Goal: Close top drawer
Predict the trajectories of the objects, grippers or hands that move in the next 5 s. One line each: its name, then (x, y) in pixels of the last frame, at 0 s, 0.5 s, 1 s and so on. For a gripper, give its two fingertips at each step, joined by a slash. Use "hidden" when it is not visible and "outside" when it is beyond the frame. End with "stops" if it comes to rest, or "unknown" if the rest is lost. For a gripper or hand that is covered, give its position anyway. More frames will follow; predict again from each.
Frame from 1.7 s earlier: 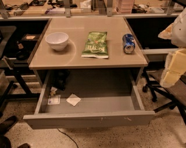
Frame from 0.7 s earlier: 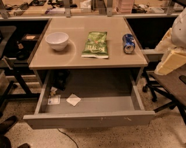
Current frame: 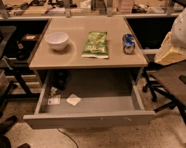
robot gripper: (155, 59)/(155, 62) (159, 60)/(160, 63) (164, 73)/(164, 77) (165, 91)/(166, 95) (161, 103)/(162, 107) (157, 111)/(158, 114) (148, 120)/(149, 123) (140, 126)/(141, 130) (137, 125)/(137, 129) (133, 123)/(134, 127) (130, 122)/(130, 125)

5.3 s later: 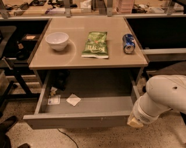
grey top drawer: (90, 97) (90, 97) (90, 97) (90, 96) (89, 91) (89, 86) stops
robot gripper: (128, 121)/(128, 124) (127, 119)/(127, 123) (126, 119)/(126, 123) (127, 118)/(127, 126) (129, 109)/(127, 136) (131, 105)/(127, 138) (128, 111)/(127, 130) (126, 116)/(126, 123) (122, 114)/(122, 116) (119, 108)/(118, 110) (117, 105)/(117, 108)

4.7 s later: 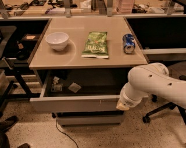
grey top drawer: (89, 86) (89, 86) (89, 86) (89, 84) (89, 77) stops
robot gripper: (117, 106)/(117, 108) (117, 105)/(117, 107) (117, 104)/(116, 107) (117, 100)/(116, 110) (119, 89)/(117, 122) (119, 91)/(116, 120) (118, 97)/(116, 113) (116, 101)/(116, 105) (115, 97)/(115, 99) (114, 93)/(114, 96) (114, 92)/(114, 95)

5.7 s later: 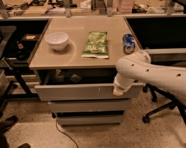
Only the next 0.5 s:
robot gripper: (114, 91)/(114, 94) (114, 88)/(114, 99)

